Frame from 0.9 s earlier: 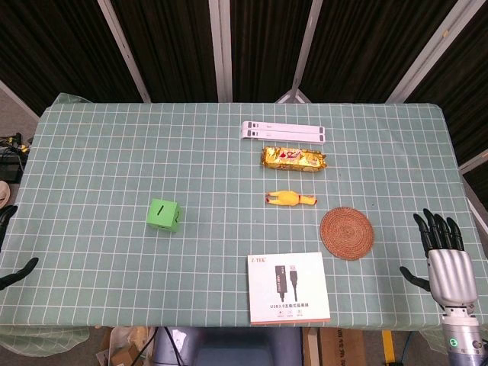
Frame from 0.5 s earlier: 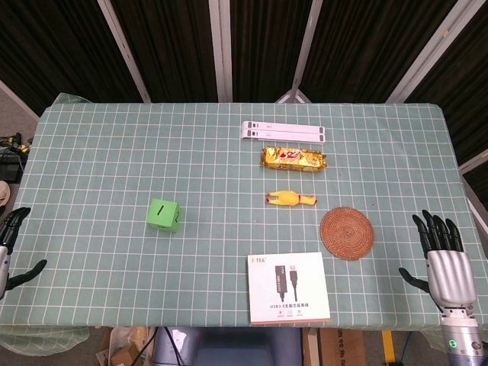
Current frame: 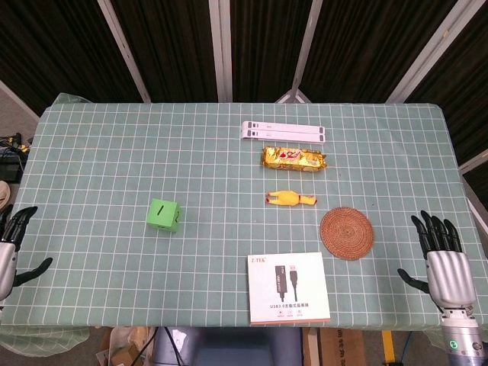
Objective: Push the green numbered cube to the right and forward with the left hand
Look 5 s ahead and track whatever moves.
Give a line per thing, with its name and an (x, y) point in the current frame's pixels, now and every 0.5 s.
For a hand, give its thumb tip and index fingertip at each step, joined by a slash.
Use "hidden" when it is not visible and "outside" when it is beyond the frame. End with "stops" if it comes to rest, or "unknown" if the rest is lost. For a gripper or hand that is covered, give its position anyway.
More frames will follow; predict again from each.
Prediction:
green numbered cube: (163, 215) (163, 215) (163, 215) (163, 215) (163, 215) (172, 217) (182, 219) (191, 218) (197, 216) (198, 210) (197, 205)
left robot hand: (51, 259)/(37, 207) (61, 237)/(63, 202) (83, 228)/(92, 203) (114, 232)/(124, 209) (135, 236)/(145, 213) (145, 241)/(156, 219) (159, 247)/(171, 225) (173, 250)/(186, 228) (188, 250)/(201, 228) (194, 242)/(206, 220) (199, 233)/(210, 211)
right robot hand: (398, 270)/(412, 217) (399, 269)/(413, 216) (398, 269)/(412, 216) (398, 269)/(412, 216) (400, 268)/(415, 215) (403, 268)/(419, 214) (405, 268)/(422, 214) stops

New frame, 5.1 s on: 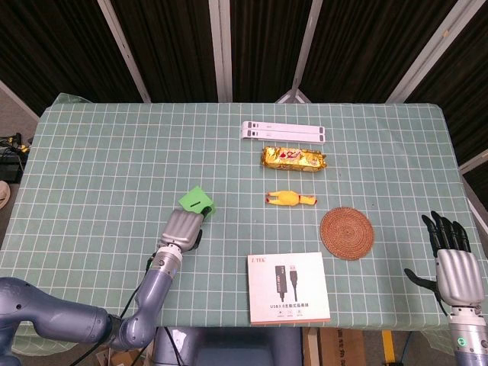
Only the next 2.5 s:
green numbered cube: (197, 204) (189, 197) (185, 195) stops
left robot hand: (201, 231)/(210, 209) (196, 221)/(203, 197) (196, 215)/(203, 191) (189, 221)/(197, 192) (125, 239)/(126, 199) (57, 252)/(47, 209)

